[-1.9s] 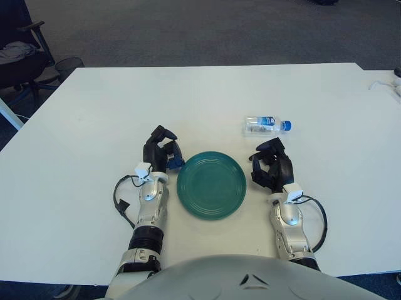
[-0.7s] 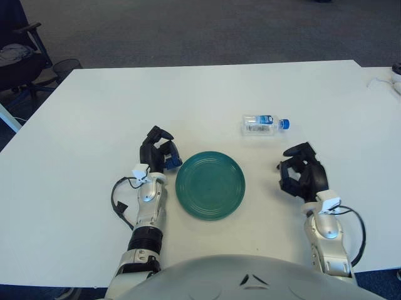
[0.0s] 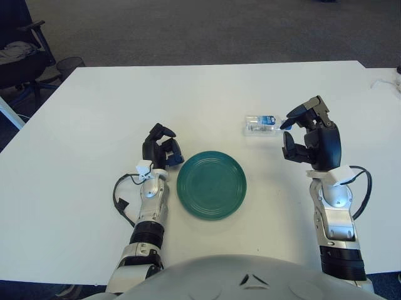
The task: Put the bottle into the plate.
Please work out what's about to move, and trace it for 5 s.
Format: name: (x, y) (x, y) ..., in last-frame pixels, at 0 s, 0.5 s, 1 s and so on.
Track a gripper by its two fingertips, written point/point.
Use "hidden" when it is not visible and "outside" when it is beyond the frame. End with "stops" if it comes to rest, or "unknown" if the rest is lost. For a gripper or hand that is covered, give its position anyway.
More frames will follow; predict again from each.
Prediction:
right gripper: (286, 131)/(286, 116) (283, 129)/(287, 112) (277, 109)/(286, 89) (273, 106)/(282, 71) (266, 113)/(274, 65) (268, 126)/(266, 71) (269, 136)/(258, 81) (266, 136)/(254, 89) (264, 130)/(255, 87) (263, 131)/(254, 88) (261, 133)/(254, 92)

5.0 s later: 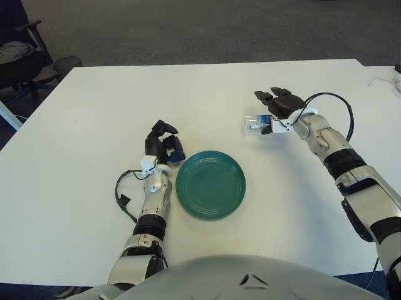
clear plastic bottle with blue cap: (266, 125) (266, 125) (262, 124) (259, 125) (259, 125) (259, 126) (259, 129) (262, 131) (264, 131) (262, 129) (250, 117)
right gripper: (261, 133)/(254, 92) (258, 137)/(249, 98) (252, 142)/(245, 104) (250, 141)/(242, 105) (250, 142)/(241, 106) (251, 142)/(242, 109) (255, 143)/(248, 121) (257, 145)/(249, 125) (259, 146)/(251, 126) (256, 144)/(249, 123) (245, 135)/(232, 109)

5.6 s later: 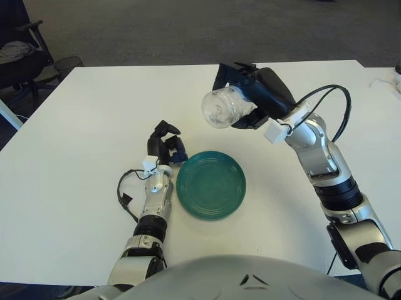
clear plastic bottle with blue cap: (236, 103) (224, 115) (224, 131) (223, 147) (223, 163) (220, 171) (218, 179) (215, 185) (212, 184) (210, 183) (208, 182)
right gripper: (231, 125)/(213, 91) (228, 136)/(203, 109) (228, 149)/(204, 125) (228, 162)/(205, 142) (228, 176)/(206, 158) (228, 181)/(203, 166) (227, 187)/(199, 174) (227, 191)/(196, 180) (225, 189)/(193, 178) (224, 188)/(190, 176) (222, 189)/(186, 172)

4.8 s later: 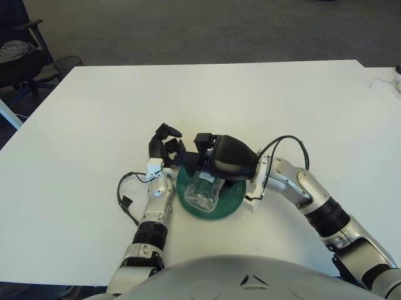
right gripper: (223, 187)/(189, 175) (219, 192)/(181, 167) (216, 198)/(174, 159) (215, 199)/(172, 158) (216, 177)/(180, 129) (250, 123)/(228, 90) (277, 83)/(264, 65) (279, 100)/(265, 88) (269, 126)/(257, 117) (261, 136)/(253, 128) (256, 141)/(252, 134)

